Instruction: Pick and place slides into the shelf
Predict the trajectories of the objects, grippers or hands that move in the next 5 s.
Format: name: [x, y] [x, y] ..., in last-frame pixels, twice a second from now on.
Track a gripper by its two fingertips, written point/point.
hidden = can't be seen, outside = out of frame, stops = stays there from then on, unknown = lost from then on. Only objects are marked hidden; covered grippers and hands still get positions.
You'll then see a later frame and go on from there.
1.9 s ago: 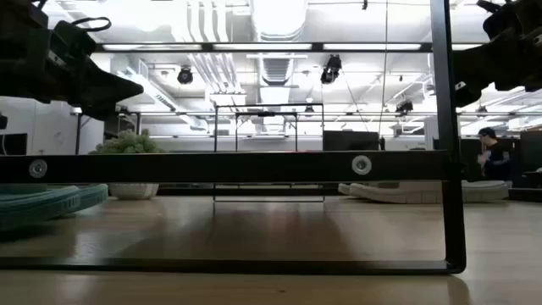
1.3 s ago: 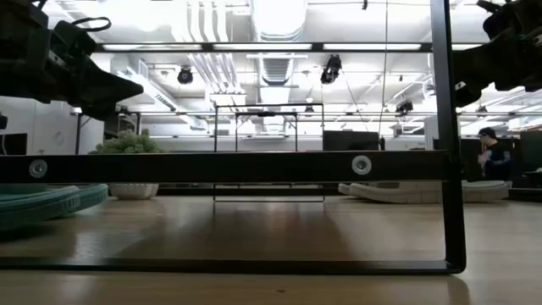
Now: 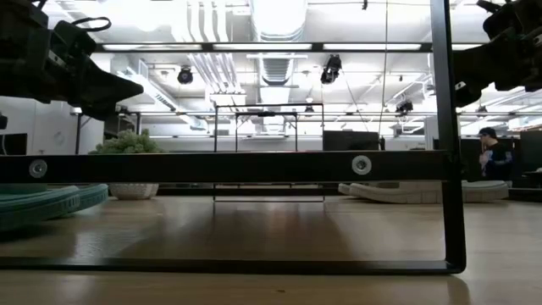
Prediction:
robot's left gripper: [141, 100]/[141, 100] [141, 100]/[141, 100] [141, 100]/[141, 99] [141, 99]/[141, 99] [142, 91]/[142, 91] [146, 95]/[146, 95] [149, 30]/[149, 30] outside outside outside outside
robot's right gripper: [441, 63]/[441, 63] [441, 63]/[441, 63] [441, 63]/[441, 63] [441, 63]/[441, 63] [435, 66]/[435, 66] [431, 69]/[431, 69] [434, 10]/[434, 10] outside outside outside outside

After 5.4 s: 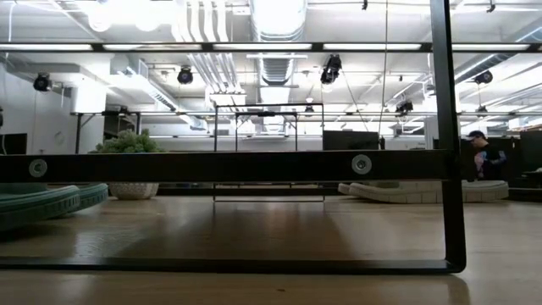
robot's right gripper: outside outside/[377, 2] [369, 27]/[379, 37] [369, 61]/[379, 72] [382, 91]/[393, 103] [404, 128]/[417, 138] [420, 151]/[434, 159] [411, 156]/[425, 166] [408, 158]/[422, 168] [403, 155]/[412, 163] [411, 169]/[420, 175]

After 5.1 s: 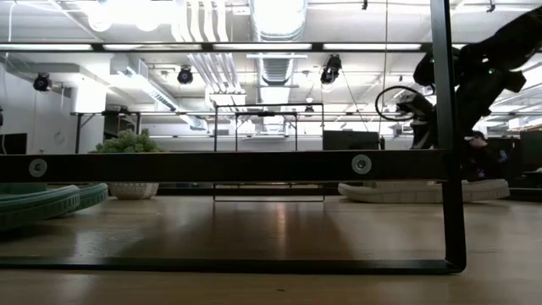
beige slide sandal: [424, 185] [424, 185] [424, 185] [412, 183] [397, 173] [400, 167] [408, 146] [400, 110] [389, 71] [386, 63] [384, 54]
robot's right gripper: [406, 169]/[416, 177] [397, 168]/[410, 181] [394, 171]/[400, 177] [379, 169]/[381, 172] [366, 153]/[367, 156] [374, 152]/[376, 154] [381, 132]/[383, 134] [383, 98]/[385, 101] [369, 50]/[370, 53] [367, 41]/[368, 44] [361, 26]/[362, 30]

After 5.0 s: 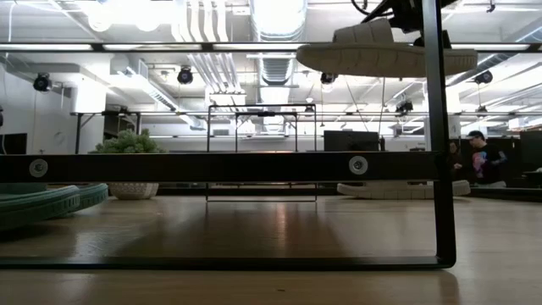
beige slide sandal: [384, 54] [361, 51] [334, 60] [306, 72] [281, 84] [265, 94] [265, 101] [266, 103] [267, 112] [257, 127] [254, 139]
robot's right gripper: [361, 26]/[362, 30] [337, 19]/[339, 23] [311, 23]/[313, 27] [288, 42]/[290, 45] [256, 55]/[258, 59] [239, 65]/[241, 69] [245, 73]/[247, 77] [243, 72]/[245, 76] [243, 79]/[245, 83] [229, 93]/[231, 97] [229, 112]/[231, 116]

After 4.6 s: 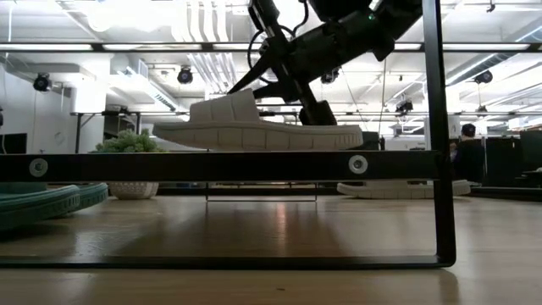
beige slide sandal: [254, 130] [254, 141] [254, 152] stops
robot's right gripper: [229, 96]/[231, 100] [229, 116]/[231, 120] [228, 126]/[231, 129] [229, 127]/[232, 131] [226, 121]/[237, 138] [224, 111]/[239, 135] [232, 108]/[250, 130] [252, 114]/[271, 131] [283, 92]/[301, 107] [311, 79]/[328, 92] [330, 95]/[345, 107]

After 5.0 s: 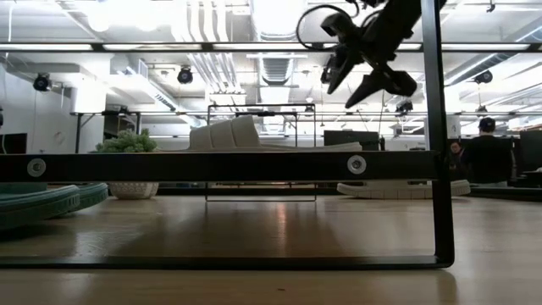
beige slide sandal: [402, 184] [402, 184] [402, 184] [402, 184] [402, 183] [402, 182] [401, 180] [401, 174] [401, 161] [397, 138] [390, 114]
robot's right gripper: [330, 95]/[345, 107] [356, 109]/[371, 120] [374, 133]/[390, 142] [386, 146]/[403, 152] [387, 165]/[404, 170] [379, 170]/[395, 175] [373, 176]/[387, 182] [379, 175]/[379, 175] [377, 158]/[377, 158] [372, 129]/[372, 129] [364, 97]/[364, 98]

